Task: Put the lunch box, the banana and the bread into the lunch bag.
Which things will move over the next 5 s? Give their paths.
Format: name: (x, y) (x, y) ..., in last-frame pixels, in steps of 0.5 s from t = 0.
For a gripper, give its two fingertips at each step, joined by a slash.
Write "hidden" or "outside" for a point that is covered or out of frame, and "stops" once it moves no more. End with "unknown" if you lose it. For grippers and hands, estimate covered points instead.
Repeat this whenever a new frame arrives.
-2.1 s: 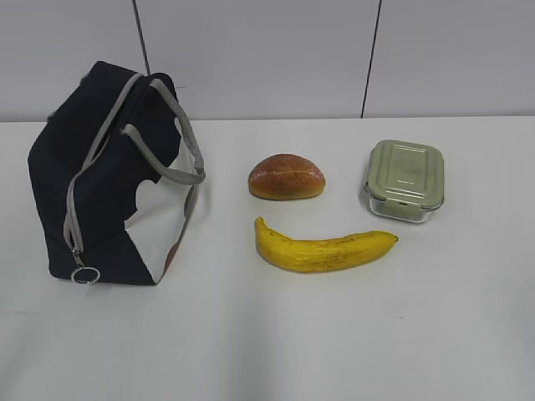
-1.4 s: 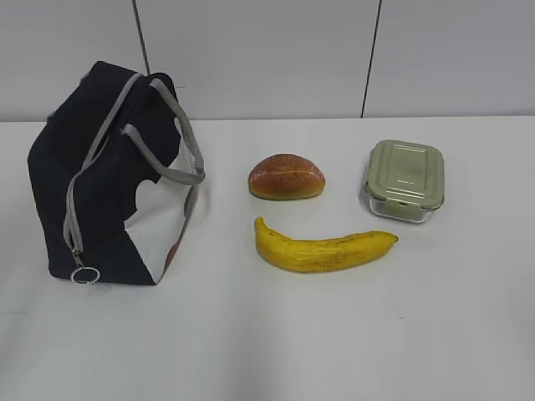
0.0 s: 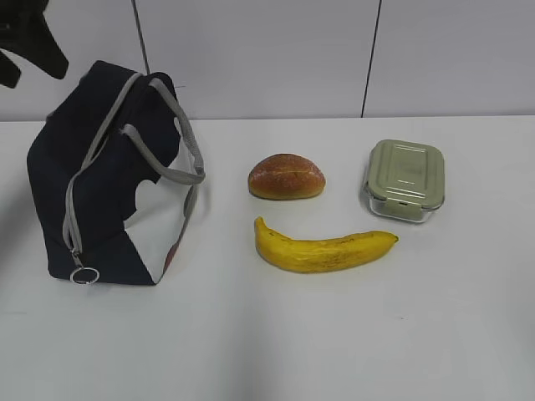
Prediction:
navy and white lunch bag: (113, 177) (113, 177) (115, 177) (117, 176) (119, 176) (124, 174) stops
robot's left gripper: (24, 79)/(61, 71) (64, 99)/(90, 94) (84, 104)/(84, 104) (90, 102)/(91, 102) (94, 101)/(94, 101) (108, 94)/(108, 94) stops
robot's right gripper: outside outside outside outside outside outside outside outside (496, 142)/outside (454, 135)/(498, 144) (432, 159)/(471, 166)

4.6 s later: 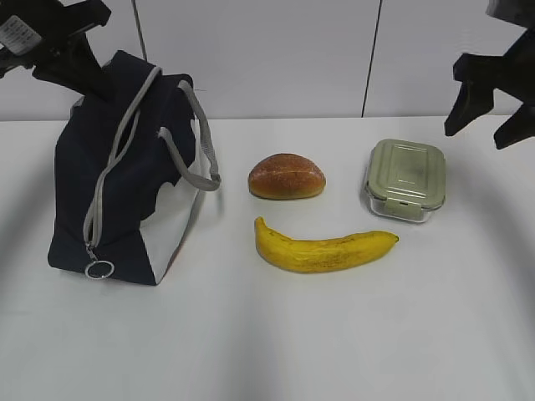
green-lidded lunch box: (405, 180) (405, 180) (405, 180) (405, 180) (405, 180) (405, 180) (405, 180) (402, 180) (399, 180) (399, 180) (398, 168)
robot's right gripper: (450, 134)/(494, 143) (433, 162)/(470, 169) (442, 153)/(471, 164) (431, 167)/(457, 182) (435, 167)/(456, 186) (425, 175)/(442, 194) (420, 175)/(436, 195) (418, 180)/(431, 198) (417, 180)/(426, 196) (416, 178)/(425, 194) (416, 172)/(425, 188)

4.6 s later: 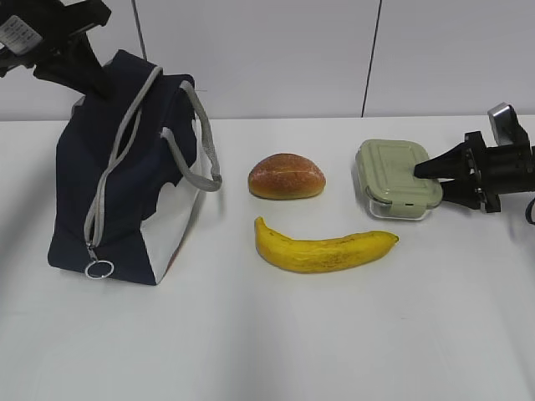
navy and white lunch bag: (126, 173) (126, 173) (131, 170) (136, 168) (140, 166) (142, 165) (144, 165) (145, 165) (145, 165) (144, 167) (141, 168)
green-lidded lunch box: (399, 180) (398, 166) (381, 131) (334, 74) (265, 67) (216, 91) (197, 112) (177, 134) (171, 141) (158, 170) (148, 190)
robot's left gripper: (110, 94)/(110, 94) (110, 94)/(110, 94) (115, 90)/(116, 90) (125, 84)/(125, 84) (131, 79)/(131, 79) (131, 79)/(131, 79) (132, 78)/(132, 78) (133, 77)/(133, 77) (133, 77)/(133, 77) (132, 79)/(132, 79) (134, 87)/(134, 87)
robot's right gripper: (416, 178)/(425, 194) (417, 170)/(426, 185) (404, 127)/(414, 144) (353, 66)/(365, 88) (279, 30)/(294, 58) (230, 90)/(254, 109) (205, 111)/(231, 126) (177, 128)/(204, 143) (163, 130)/(191, 144) (152, 154)/(180, 168) (134, 168)/(162, 181)

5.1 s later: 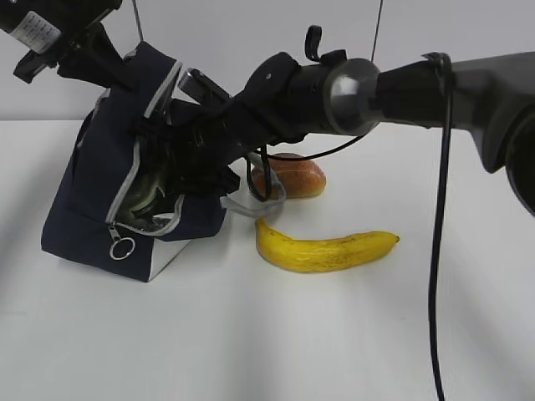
green-lidded lunch box: (147, 192) (146, 188) (144, 183) stops
robot's right gripper: (134, 172)/(163, 185) (138, 171)/(172, 183) (207, 117)/(234, 131) (279, 81)/(304, 85) (317, 82)/(344, 83) (354, 169)/(378, 162) (357, 185)/(361, 158) (331, 237)/(325, 200) (325, 255)/(319, 219) (313, 260)/(306, 224) (309, 268)/(301, 232)

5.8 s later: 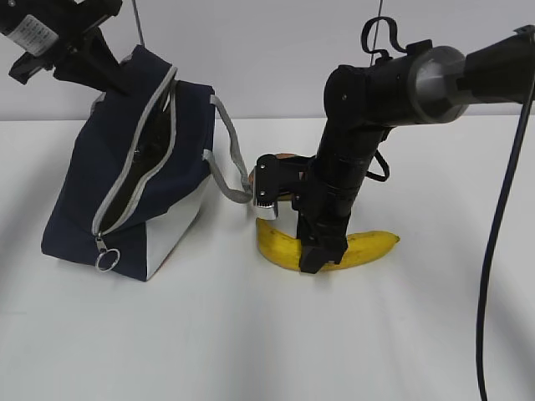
yellow banana: (324, 251) (328, 245) (341, 210) (353, 153) (234, 87) (186, 82) (166, 138) (157, 153) (157, 161) stops
robot's right gripper: (308, 268)/(302, 243) (312, 269)/(307, 250) (338, 234)/(333, 216) (326, 165)/(331, 147) (204, 51)/(224, 58) (169, 30)/(185, 53) (166, 105)/(181, 121) (137, 112)/(163, 123) (139, 116)/(174, 127) (216, 80)/(245, 78) (314, 149)/(329, 122)

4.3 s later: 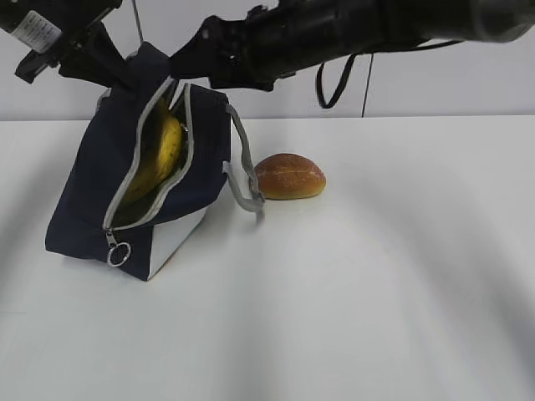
brown bread roll: (287, 177) (287, 177) (287, 177) (287, 177) (287, 177) (285, 172) (303, 153) (288, 90) (227, 92) (187, 155) (161, 147)
robot's right gripper: (177, 74)/(209, 82) (279, 142)/(300, 121) (328, 162)/(342, 126) (300, 173)/(312, 140) (287, 191)/(299, 161) (282, 192)/(290, 170) (302, 179)/(310, 160) (295, 106)/(312, 93) (211, 104)/(237, 97) (171, 170)/(203, 171) (134, 152)/(171, 164)

